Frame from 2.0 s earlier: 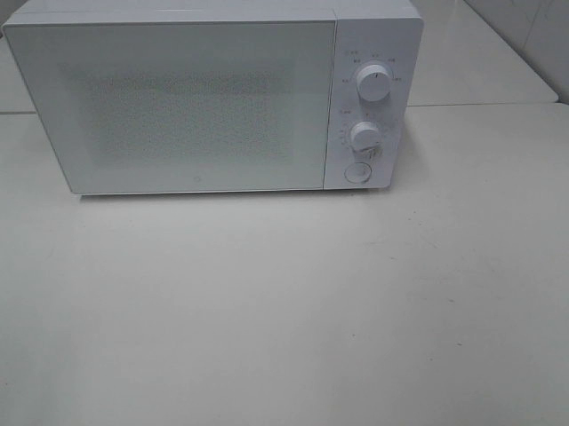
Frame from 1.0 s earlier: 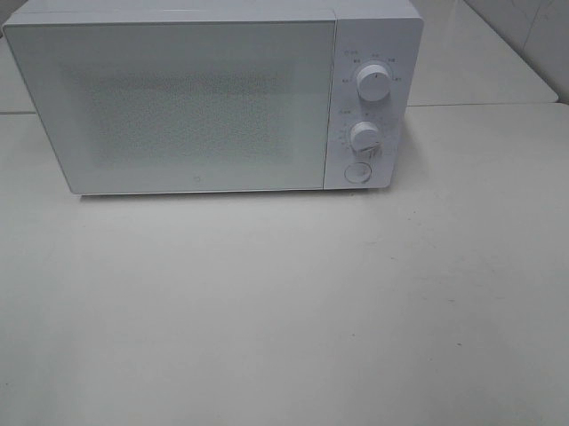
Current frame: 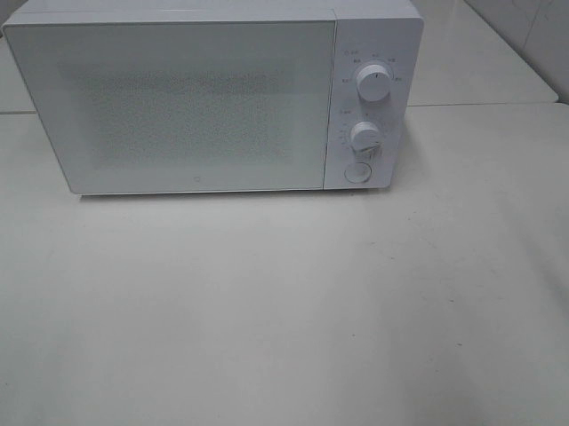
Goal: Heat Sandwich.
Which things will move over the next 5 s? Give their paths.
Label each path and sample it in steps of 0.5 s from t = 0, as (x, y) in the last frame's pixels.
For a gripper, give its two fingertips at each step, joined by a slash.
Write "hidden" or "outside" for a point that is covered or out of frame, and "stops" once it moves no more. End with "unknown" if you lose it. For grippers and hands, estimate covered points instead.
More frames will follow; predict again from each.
black robot gripper: outside (500, 117)/(505, 110) (460, 157)/(466, 151) (415, 200)/(420, 196) (407, 209)/(412, 208) (416, 203)/(420, 206) (425, 192)/(426, 199) (421, 195)/(421, 203) (398, 199)/(398, 206) (370, 183)/(370, 189) (361, 181)/(361, 186)

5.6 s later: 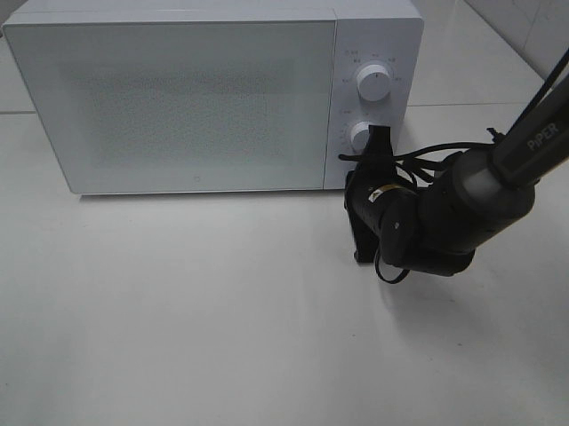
white microwave door: (182, 106) (182, 106) (182, 106) (182, 106) (171, 135) (120, 185) (108, 191) (98, 197) stops
black robot gripper: (351, 178)/(351, 183) (360, 173)/(360, 178) (358, 170)/(358, 176) (357, 169)/(357, 174) (354, 170)/(354, 175) (353, 170)/(353, 175) (353, 170)/(353, 175) (355, 169)/(355, 174) (360, 169)/(360, 175) (364, 199)/(365, 204) (349, 220)/(354, 225)

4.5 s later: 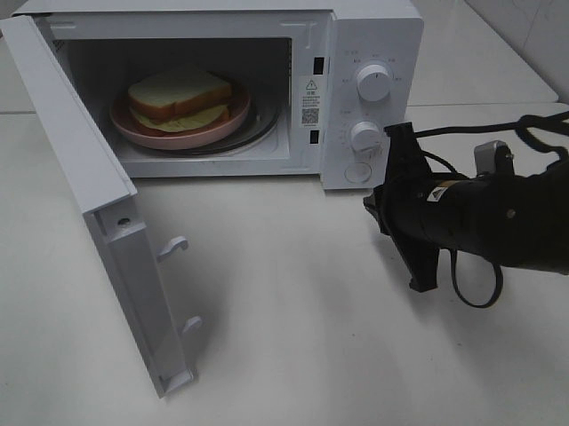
black robot gripper: (364, 199)/(365, 204) (349, 220)/(354, 225) (358, 219)/(363, 231) (369, 216)/(375, 241) (391, 206)/(398, 266) (413, 197)/(422, 291) (407, 176)/(416, 287) (357, 138)/(366, 237) (306, 100)/(317, 188) (265, 93)/(276, 171) (242, 98)/(250, 167)

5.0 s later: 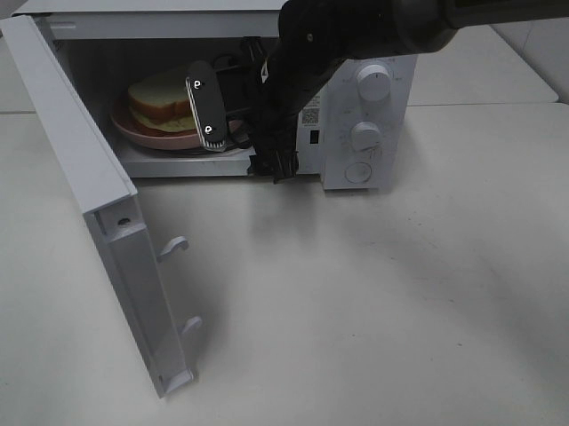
pink plate with sandwich: (180, 109) (180, 109) (180, 109) (180, 109) (180, 109) (183, 110) (187, 112) (190, 114) (199, 118) (205, 126) (205, 130)
black robot gripper: (242, 98)/(250, 167) (227, 104)/(234, 170) (223, 96)/(225, 160) (215, 95)/(217, 156) (205, 115)/(206, 155) (206, 124)/(207, 154) (210, 130)/(211, 151) (213, 136)/(215, 149) (231, 141)/(233, 152) (244, 147)/(246, 158) (248, 150)/(251, 161)

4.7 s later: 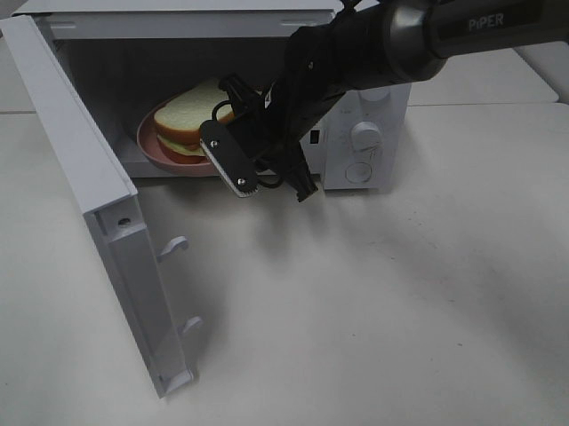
pink plate with sandwich: (207, 130) (203, 130) (214, 143) (249, 151) (299, 175) (351, 176) (427, 188) (483, 179) (540, 176) (567, 178) (567, 182)
black robot gripper: (248, 150)/(251, 161) (248, 150)/(251, 161) (259, 168)/(262, 178) (292, 184)/(295, 195) (347, 224)/(354, 237) (396, 240)/(407, 262) (473, 260)/(485, 285) (517, 247)/(525, 273) outside outside outside

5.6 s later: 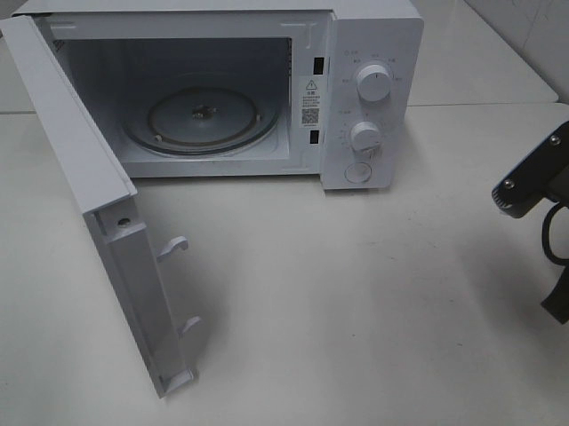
black robot gripper: outside outside outside (556, 271)/(546, 288) (540, 273)/(518, 291) (540, 268)/(502, 289) (546, 243)/(496, 266) (551, 243)/(518, 247) outside outside outside

